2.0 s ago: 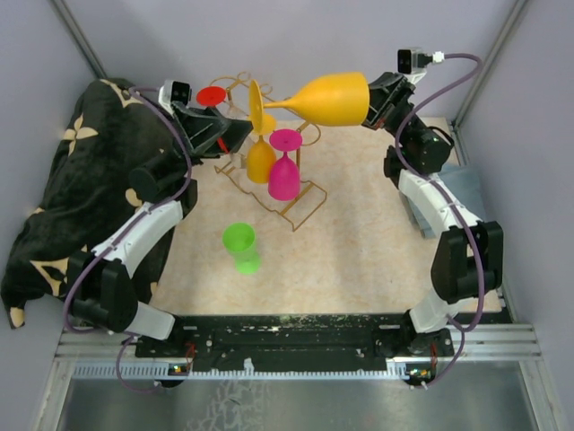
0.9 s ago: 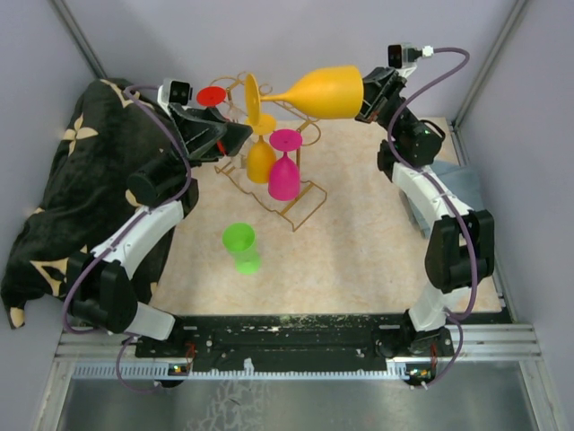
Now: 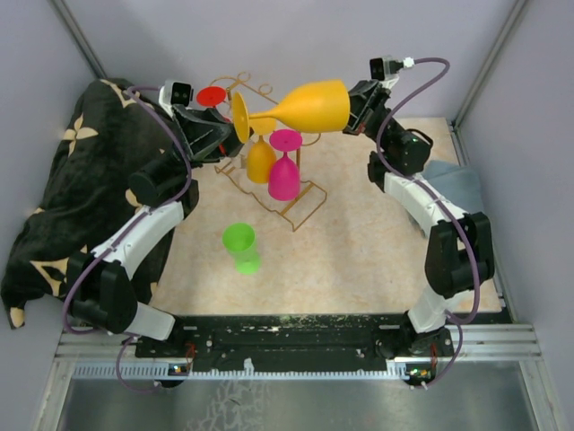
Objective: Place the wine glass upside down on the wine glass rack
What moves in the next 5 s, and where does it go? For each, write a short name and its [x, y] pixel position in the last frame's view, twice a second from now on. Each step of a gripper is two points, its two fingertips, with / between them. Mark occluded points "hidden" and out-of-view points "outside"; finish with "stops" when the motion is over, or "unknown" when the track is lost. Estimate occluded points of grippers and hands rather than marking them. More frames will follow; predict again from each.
orange wine glass: [301, 110] [295, 112] [289, 113] [287, 113] [288, 111] [292, 104] [298, 95] [301, 90] [306, 88] stops
robot's left gripper: [251, 128]/[232, 127] [240, 127]/[240, 127] [236, 125]/[236, 125] [231, 123]/[231, 123] [243, 120]/[243, 120] [257, 106]/[257, 106] [277, 96]/[277, 96] [280, 93]/[280, 93] [289, 91]/[289, 91] stops
robot's right gripper: [316, 100]/[316, 100] [312, 107]/[311, 107] [311, 109]/[306, 109] [323, 105]/[317, 105] [354, 107]/[351, 108] [364, 115]/[366, 114] [368, 130]/[371, 129] [369, 135]/[372, 134] [368, 141]/[371, 140] [364, 113]/[367, 112] [321, 95]/[324, 94]

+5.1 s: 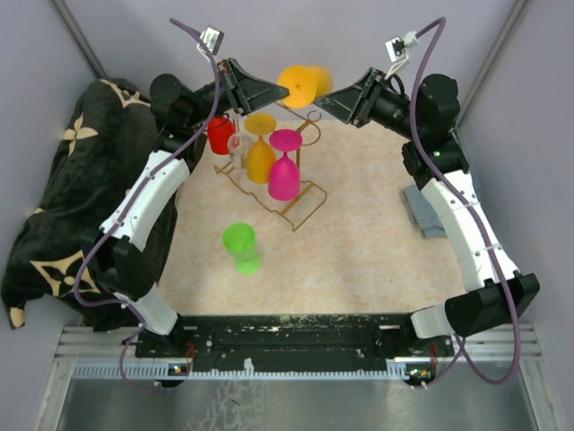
orange wine glass: [305, 86] [305, 87] [304, 88] [305, 86] [309, 81] [313, 78] [310, 77] [306, 80] [303, 89] [300, 95] [297, 103]
robot's left gripper: [287, 90]/[287, 90] [288, 92]/[288, 92] [288, 92]/[288, 92] [287, 94]/[287, 94] [273, 101]/[274, 102] [241, 100]/[241, 101] [233, 105]/[233, 108] [231, 106]/[232, 109] [231, 108]/[231, 110] stops
robot's right gripper: [315, 99]/[319, 99] [311, 95]/[315, 95] [299, 94]/[302, 94] [300, 95]/[301, 95] [305, 89]/[305, 89] [321, 76]/[322, 76] [309, 80]/[309, 80] [305, 78]/[305, 78] [302, 85]/[302, 85] [299, 90]/[299, 90] [294, 96]/[294, 96]

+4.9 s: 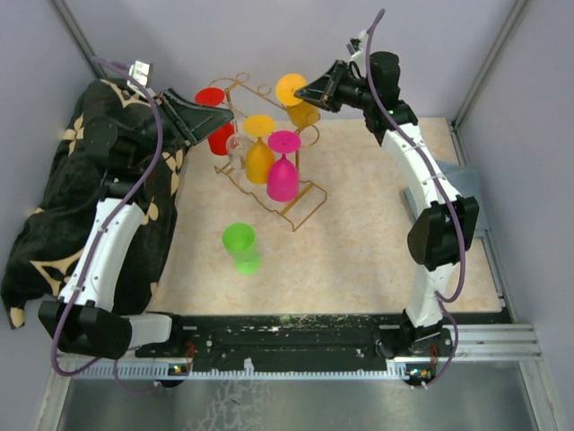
orange wine glass: [298, 101] [295, 107] [299, 117] [298, 121] [290, 121] stops
robot's left gripper: [231, 111]/[231, 113] [230, 112]/[231, 114] [230, 111]/[230, 113] [230, 112]/[231, 114] [231, 113]/[231, 115] [228, 119]/[229, 120] [209, 161]/[218, 159] [205, 214]/[215, 211] [226, 229]/[236, 230] [243, 244]/[255, 248] [240, 240]/[253, 244]
robot's right gripper: [294, 95]/[294, 95] [292, 101]/[292, 101] [289, 102]/[291, 103] [289, 103]/[292, 105] [292, 109]/[296, 112] [300, 105]/[304, 107] [316, 106]/[320, 108] [316, 122]/[320, 125] [318, 125]/[321, 128] [321, 125]/[325, 128] [325, 124]/[328, 126]

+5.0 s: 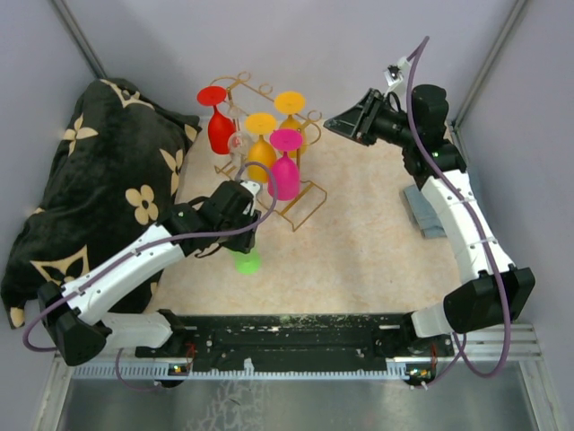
green wine glass: [242, 247] [242, 247] [240, 250] [250, 244] [273, 228] [280, 189] [273, 145] [265, 101] [261, 96] [258, 88] [256, 84]
robot's left gripper: [240, 240]/[253, 244] [247, 243]/[259, 248] [252, 250]/[252, 250] [256, 238]/[256, 238] [270, 233]/[270, 233] [268, 192]/[268, 192] [245, 109]/[245, 109] [236, 97]/[236, 97] [226, 94]/[226, 94] [222, 85]/[222, 85] [220, 82]/[220, 82]
robot's right gripper: [326, 123]/[329, 125] [325, 123]/[329, 125] [325, 125]/[329, 128] [335, 123]/[339, 125] [345, 118]/[348, 121] [348, 127]/[352, 130] [351, 136]/[354, 139] [344, 127]/[345, 129] [344, 106]/[340, 108] [328, 107]/[322, 108] [323, 98]/[316, 98]

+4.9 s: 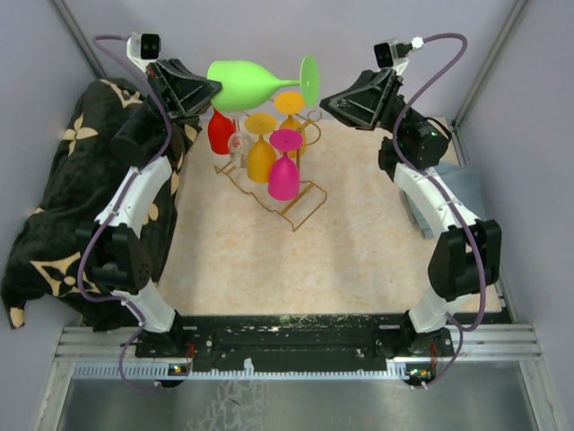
green wine glass: [257, 84] [254, 83] [252, 84] [253, 84] [252, 84] [257, 84] [278, 71] [321, 63] [339, 80] [334, 111] [328, 113]
robot's left gripper: [220, 82]/[220, 82] [217, 82]/[217, 82] [216, 83]/[216, 83] [217, 83]/[217, 83] [216, 83]/[216, 83] [223, 82]/[209, 84] [217, 89]/[198, 90] [212, 101]/[196, 101] [212, 108]/[196, 109] stops
robot's right gripper: [327, 101]/[320, 101] [313, 95]/[307, 96] [313, 92]/[307, 92] [312, 90]/[306, 90] [304, 90]/[300, 90] [303, 92]/[302, 92] [313, 84]/[312, 84] [343, 75]/[343, 75] [347, 83]/[347, 84] [336, 111]/[336, 111] [332, 111]/[332, 111]

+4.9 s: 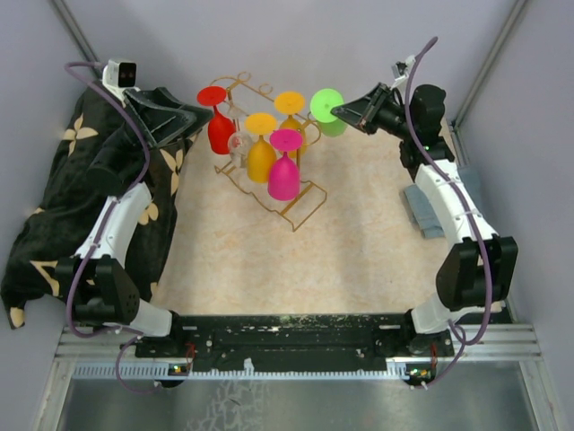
green wine glass: [329, 112] [324, 118] [323, 113] [322, 107] [320, 106] [319, 116] [318, 120] [313, 123] [312, 125] [315, 135] [315, 140]
robot's right gripper: [333, 110]/[333, 111] [326, 116]/[326, 116] [325, 110]/[326, 110] [325, 109]/[325, 109] [324, 104]/[324, 104] [320, 115]/[321, 115] [322, 119]/[322, 119] [315, 122]/[315, 122] [313, 122]/[313, 122] [313, 118]/[314, 120] [320, 122]/[323, 127]

